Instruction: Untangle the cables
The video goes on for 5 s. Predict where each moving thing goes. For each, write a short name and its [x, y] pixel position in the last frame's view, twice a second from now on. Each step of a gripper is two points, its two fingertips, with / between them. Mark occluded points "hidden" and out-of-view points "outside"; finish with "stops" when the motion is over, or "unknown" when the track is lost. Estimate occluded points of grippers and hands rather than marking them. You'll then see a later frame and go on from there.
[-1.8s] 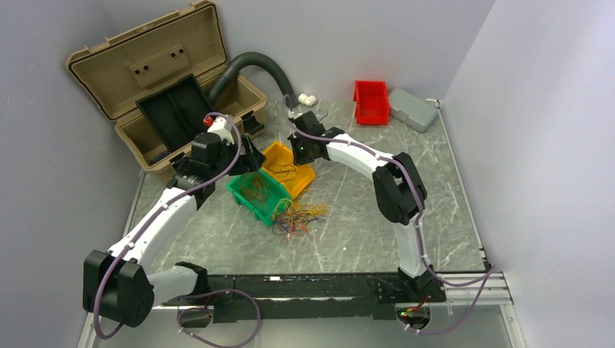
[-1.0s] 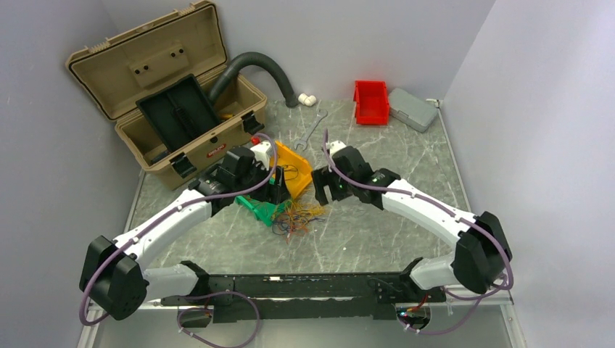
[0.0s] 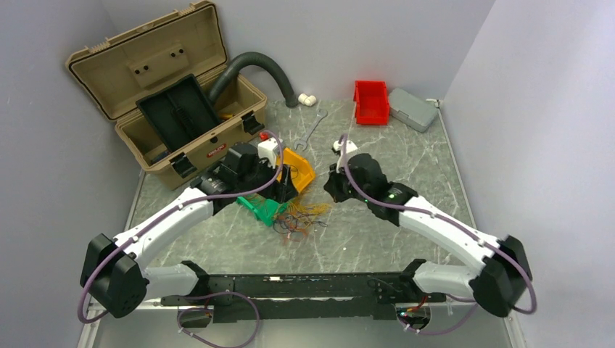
yellow cable: [306, 211] [315, 208] [322, 208] [320, 206] [318, 195] [325, 190] [338, 184] [344, 190] [341, 196] [335, 198] [329, 201]
purple and orange cable tangle: [297, 223] [305, 222] [313, 222] [317, 221] [317, 214] [343, 215] [394, 214] [394, 215] [380, 217] [374, 218] [372, 216]
robot's left gripper: [280, 185]/[298, 193] [300, 170]/[314, 185] [331, 186]/[333, 189] [331, 183]/[331, 183] [330, 174]/[330, 174] [300, 154]/[300, 154] [250, 153]/[250, 153] [247, 143]/[247, 143] [275, 142]/[275, 142] [301, 154]/[301, 154] [328, 180]/[334, 184]
robot's right gripper: [325, 187]/[325, 187] [326, 167]/[326, 167] [320, 168]/[321, 168] [335, 185]/[359, 177] [322, 206]/[341, 196] [346, 192]/[346, 192] [416, 198]/[416, 198] [410, 200]/[411, 201] [371, 192]/[394, 197] [361, 199]/[382, 203] [372, 200]/[373, 200]

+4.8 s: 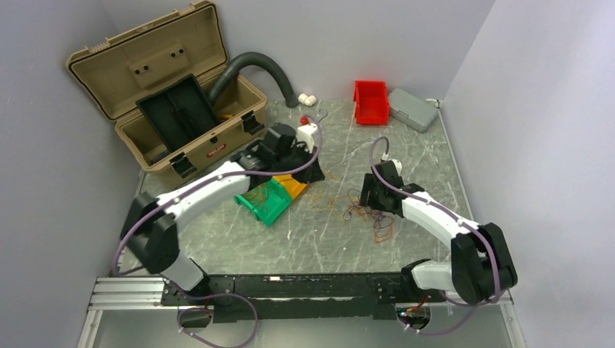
yellow cable: [332, 199] [326, 204] [327, 206] [331, 204] [350, 200] [353, 193] [339, 197] [335, 195] stops
purple and orange cable tangle: [374, 218] [370, 214] [369, 213] [371, 209] [402, 200] [411, 208] [389, 216] [385, 218] [381, 219] [381, 220] [399, 213]
robot's left gripper: [323, 177]/[324, 177] [332, 184]/[343, 194] [335, 192]/[345, 204] [345, 200]/[345, 200] [326, 192]/[326, 192] [287, 148]/[287, 148] [297, 147]/[297, 147] [301, 145]/[301, 145] [296, 145]/[296, 145] [291, 144]/[291, 144] [260, 150]/[260, 150]
robot's right gripper: [363, 201]/[381, 205] [375, 192]/[375, 192] [377, 191]/[377, 191] [380, 186]/[380, 186] [444, 186]/[444, 186] [480, 212]/[480, 212] [401, 185]/[427, 200] [340, 200]/[360, 195] [345, 194]/[362, 191] [350, 200]/[358, 199] [426, 184]/[426, 184]

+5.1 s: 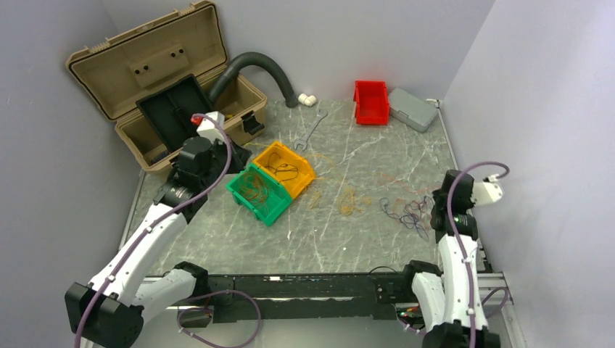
yellow cable: [336, 192] [336, 198] [340, 201] [345, 198] [346, 201] [346, 201] [348, 205] [342, 195] [347, 143] [350, 137] [359, 144]
red bin: [371, 102] [371, 102] [371, 102] [371, 102] [369, 111] [373, 149] [373, 152] [374, 152] [368, 148] [354, 164] [350, 169]
robot's left gripper: [250, 151]/[250, 151] [269, 155]/[269, 155] [326, 177]/[326, 177] [343, 174]/[346, 177] [330, 188]/[348, 198] [332, 194]/[349, 205] [334, 210]/[334, 210] [337, 182]/[337, 182] [346, 122]/[346, 122] [349, 103]/[349, 103] [353, 90]/[353, 90]
robot's right gripper: [447, 193]/[447, 193] [413, 183]/[431, 201] [381, 125]/[391, 131] [373, 93]/[373, 93] [365, 120]/[365, 120] [365, 162]/[365, 162] [373, 155]/[373, 155] [383, 137]/[402, 146] [381, 155]/[386, 157] [365, 168]/[370, 169] [355, 161]/[373, 167]

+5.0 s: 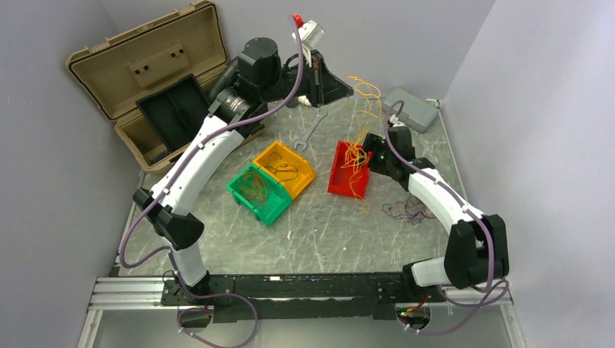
yellow cable: [359, 144] [354, 143] [355, 143] [352, 155] [348, 162] [344, 167] [343, 166] [343, 165] [343, 166] stops
robot's left gripper: [353, 90]/[353, 90] [355, 84]/[355, 84] [356, 84]/[356, 84] [346, 130]/[346, 130] [352, 164]/[352, 164] [333, 165]/[350, 173] [315, 130]/[331, 134] [314, 144]/[326, 140] [327, 139]/[332, 137] [331, 140]/[334, 138] [321, 129]/[331, 127]
robot's right gripper: [355, 160]/[374, 166] [365, 150]/[388, 159] [372, 153]/[395, 160] [374, 155]/[396, 163] [377, 160]/[400, 169] [372, 150]/[393, 158] [345, 137]/[364, 140] [343, 141]/[355, 142] [346, 141]/[346, 141] [349, 145]/[349, 145] [360, 150]/[360, 150]

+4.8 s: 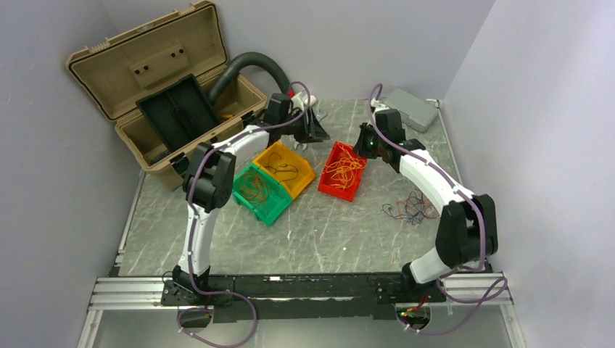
robot's left gripper: [323, 140]/[330, 138] [316, 149]/[328, 146] [323, 159]/[329, 158] [329, 162]/[329, 162] [325, 156]/[326, 156] [322, 152]/[327, 151] [323, 159]/[326, 158] [322, 158]/[322, 158] [338, 154]/[338, 154] [346, 162]/[346, 162] [339, 154]/[352, 159]
robot's right gripper: [354, 150]/[354, 150] [354, 156]/[354, 156] [346, 164]/[346, 164] [346, 163]/[346, 163] [346, 163]/[346, 163] [346, 163]/[346, 163] [345, 163]/[345, 163] [345, 162]/[345, 162] [341, 160]/[350, 162] [363, 139]/[384, 146] [406, 190]/[429, 207]

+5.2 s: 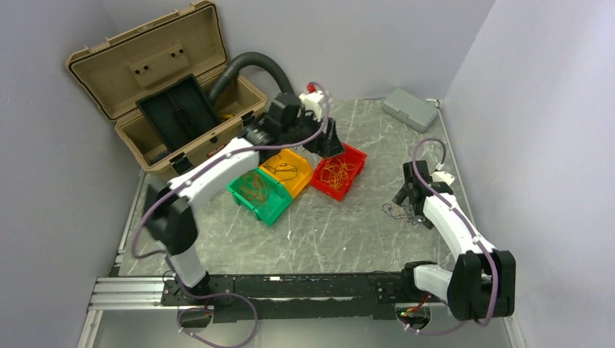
purple and orange cable tangle: [410, 209] [410, 208] [408, 208] [406, 210] [405, 210] [404, 211] [329, 231] [315, 244] stops
robot's left gripper: [328, 141]/[344, 150] [282, 177]/[303, 188] [299, 191]/[317, 205] [338, 195]/[354, 211] [329, 194]/[345, 211] [307, 185]/[325, 199] [298, 187]/[316, 200] [300, 196]/[317, 209] [298, 218]/[315, 231] [296, 222]/[312, 232] [296, 225]/[305, 230]
robot's right gripper: [405, 205]/[427, 222] [380, 216]/[380, 216] [337, 204]/[361, 211] [389, 201]/[412, 215] [418, 194]/[437, 213] [412, 202]/[412, 202] [331, 219]/[332, 220] [335, 200]/[359, 205] [348, 217]/[372, 218] [338, 222]/[355, 221] [329, 224]/[343, 223]

